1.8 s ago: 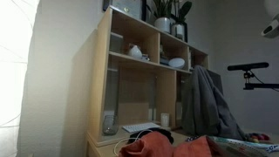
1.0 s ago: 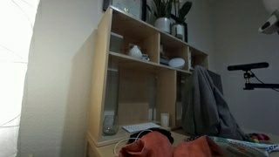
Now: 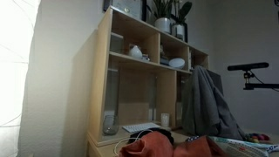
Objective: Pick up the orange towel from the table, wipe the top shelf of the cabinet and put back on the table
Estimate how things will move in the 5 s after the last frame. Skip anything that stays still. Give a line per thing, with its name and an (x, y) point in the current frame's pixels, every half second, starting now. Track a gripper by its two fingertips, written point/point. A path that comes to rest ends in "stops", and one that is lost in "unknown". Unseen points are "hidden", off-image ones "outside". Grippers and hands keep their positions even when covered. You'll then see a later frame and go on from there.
gripper: outside (274, 20)/outside (273, 20)/outside (274, 19)/outside (274, 3)/outside outside outside outside (229, 1)/outside (201, 0)/outside (193, 8)/outside

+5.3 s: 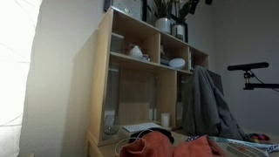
gripper: (191, 13)/(207, 4) (193, 16)/(209, 6) (193, 15)/(209, 6) (191, 20)/(207, 11) (184, 49)/(199, 44) (173, 77)/(186, 76) (172, 97)/(184, 98) (175, 105)/(187, 107) (175, 105)/(187, 107) (175, 105)/(187, 107) (175, 118)/(187, 123)

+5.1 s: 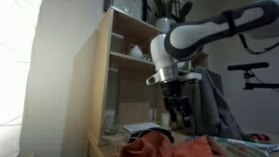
orange towel: (171, 149) (171, 149) (171, 150) (173, 151) (174, 151) (178, 147) (185, 140) (190, 137) (191, 136) (191, 136) (188, 136)
gripper: (174, 122)/(187, 127) (176, 141)/(189, 151) outside outside outside (198, 145)/(200, 146) (195, 118)/(196, 119) (198, 111)/(200, 112) (198, 111)/(200, 112) (198, 111)/(200, 112) (195, 110)/(197, 111)

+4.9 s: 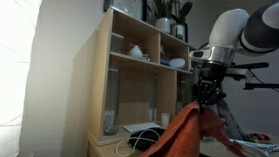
orange towel: (191, 136) (181, 133) (172, 130) (162, 129) (153, 127) (151, 124) (152, 124) (152, 125) (148, 118) (147, 109) (150, 102)
gripper: (197, 112)/(199, 113) (188, 106)/(189, 107) (179, 100)/(180, 101) (176, 95)/(177, 95) (170, 83)/(171, 84) (168, 79)/(169, 79) (169, 79)/(169, 80) (169, 81)/(169, 81) (166, 72)/(167, 72) (166, 53)/(166, 53) (167, 43)/(167, 43)

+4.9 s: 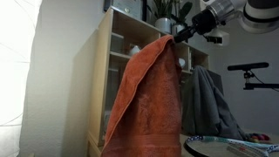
orange towel: (149, 103) (155, 98) (160, 92) (165, 87) (170, 85) (174, 83) (175, 83) (176, 83) (175, 83) (174, 84) (173, 84)
gripper: (166, 45)/(166, 45) (170, 39)/(170, 39) (174, 33)/(174, 34) (178, 34)/(178, 34) (182, 37)/(182, 37) (185, 38)/(185, 38) (185, 38)/(185, 38) (185, 38)/(185, 38) (185, 39)/(185, 38) (184, 39)/(183, 39) (181, 38)/(181, 38)

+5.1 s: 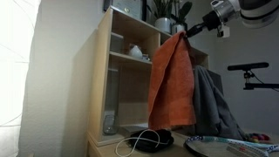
orange towel: (172, 85) (175, 88) (170, 90) (163, 88) (161, 89) (155, 88) (149, 86) (142, 84) (141, 84) (141, 84) (141, 88)
gripper: (181, 39)/(181, 39) (181, 45)/(180, 45) (173, 47)/(173, 47) (168, 46)/(168, 46) (165, 48)/(165, 48) (160, 48)/(159, 48) (156, 48)/(155, 48) (151, 43)/(151, 43) (150, 43)/(150, 43) (150, 43)/(150, 43) (150, 46)/(150, 46)

